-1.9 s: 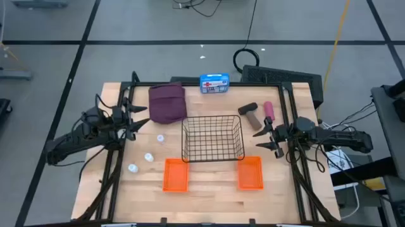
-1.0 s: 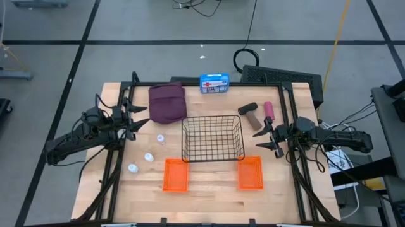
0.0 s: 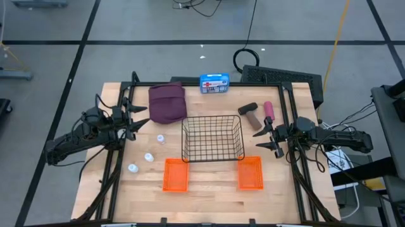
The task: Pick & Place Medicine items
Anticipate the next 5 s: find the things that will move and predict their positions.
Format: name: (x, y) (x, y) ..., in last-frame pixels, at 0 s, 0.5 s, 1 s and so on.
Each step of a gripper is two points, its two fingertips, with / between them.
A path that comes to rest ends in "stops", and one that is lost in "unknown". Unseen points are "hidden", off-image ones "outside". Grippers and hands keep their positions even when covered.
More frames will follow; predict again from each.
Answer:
robot's right gripper: (254, 146)/(252, 138) (254, 146)/(252, 138) (254, 146)/(252, 138) (254, 146)/(252, 138) (254, 141)/(252, 134) (257, 121)/(257, 115) (256, 105)/(262, 100) (261, 107)/(273, 104) (266, 116)/(276, 113) (265, 115)/(274, 113) (266, 112)/(271, 111)

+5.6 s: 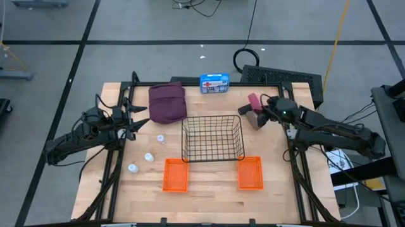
pink bandage roll: (256, 104) (248, 116) (240, 128) (230, 132) (218, 130) (209, 127) (210, 125) (211, 120) (207, 118) stops
robot's left gripper: (149, 108)/(151, 119) (149, 108)/(151, 119) (149, 108)/(151, 119) (146, 104)/(146, 114) (176, 111)/(175, 121) (202, 120)/(201, 131) (207, 120)/(206, 129) (205, 116)/(205, 119) (199, 115)/(198, 117) stops
robot's right gripper: (254, 110)/(257, 107) (246, 120)/(247, 116) (240, 136)/(239, 130) (230, 142)/(229, 136) (216, 134)/(216, 128) (211, 130)/(211, 125) (211, 131)/(212, 125) (224, 120)/(226, 111) (220, 123)/(222, 110) (216, 123)/(217, 111) (214, 120)/(215, 112)

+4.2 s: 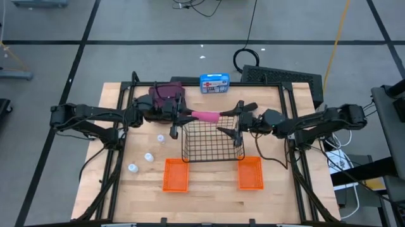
pink bandage roll: (205, 117) (205, 117) (205, 116) (205, 116) (204, 118) (204, 119) (196, 125) (182, 134) (175, 167) (175, 175) (178, 174)
robot's left gripper: (199, 115)/(199, 118) (199, 116)/(198, 118) (199, 115)/(199, 118) (198, 112)/(198, 117) (190, 100)/(192, 117) (206, 115)/(205, 128) (205, 120)/(205, 123) (180, 136)/(183, 138) (173, 172)/(176, 172) (170, 176)/(174, 176) (171, 172)/(175, 172)
robot's right gripper: (217, 125)/(218, 113) (216, 121)/(217, 111) (214, 118)/(215, 112) (214, 116)/(214, 115) (214, 119)/(214, 118) (214, 120)/(214, 118) (214, 122)/(214, 120) (232, 124)/(232, 119) (235, 128)/(235, 124) (236, 133)/(236, 128) (236, 135)/(236, 130)

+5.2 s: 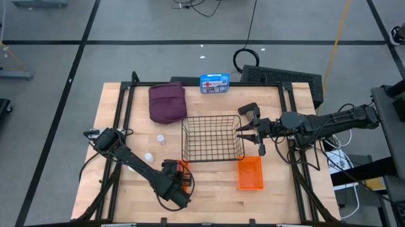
pink bandage roll: (178, 174) hidden hidden (167, 175) stops
brown bandage roll: (253, 120) (253, 120) (253, 120) (253, 120) (253, 121) (252, 121) (251, 122) (244, 114) (236, 134) (228, 148) (223, 152)
orange plastic tray: (176, 176) (170, 176) stops
robot's left gripper: (169, 171)/(175, 172) (158, 170)/(169, 171) (175, 154)/(185, 160) (197, 147)/(204, 158) (218, 156)/(220, 167) (212, 144)/(212, 153) (207, 140)/(208, 148) (207, 140)/(208, 148) (207, 137)/(208, 145) (207, 136)/(209, 144) (217, 140)/(218, 154)
robot's right gripper: (236, 135)/(236, 131) (237, 136)/(236, 131) (251, 123)/(251, 119) (250, 125)/(255, 117) (254, 125)/(262, 119) (252, 128)/(258, 121) (253, 126)/(256, 122) (246, 117)/(247, 115) (237, 134)/(238, 132) (234, 151)/(234, 149) (228, 154)/(227, 152)

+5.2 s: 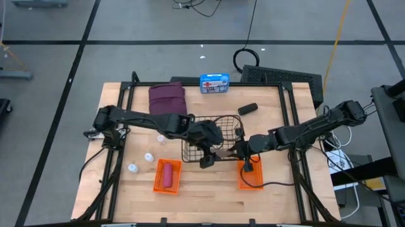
brown bandage roll: (222, 153) (221, 152) (220, 151) (218, 149) (213, 144) (197, 152) (183, 162) (177, 167) (176, 171) (175, 175) (177, 176)
robot's left gripper: (220, 144)/(221, 158) (218, 144)/(219, 157) (217, 143)/(219, 156) (219, 145)/(220, 151) (214, 141)/(215, 143) (196, 150)/(198, 151) (183, 164)/(184, 165) (177, 169)/(178, 169) (173, 172)/(174, 173) (169, 172)/(171, 173) (173, 174)/(175, 174)
robot's right gripper: (226, 155)/(226, 152) (224, 152)/(223, 150) (223, 151)/(222, 149) (223, 151)/(223, 149) (239, 142)/(239, 134) (254, 118)/(258, 111) (256, 113)/(259, 108) stops

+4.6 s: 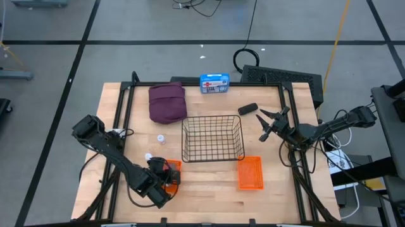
robot's left gripper: (169, 172)/(171, 173) (173, 175)/(176, 175) (175, 175)/(182, 176) (176, 169)/(182, 171) (177, 159)/(181, 162) (176, 131)/(180, 137) (178, 125)/(180, 131) (163, 118)/(164, 125) (160, 116)/(160, 122) (160, 116)/(160, 122) (153, 152)/(153, 154)

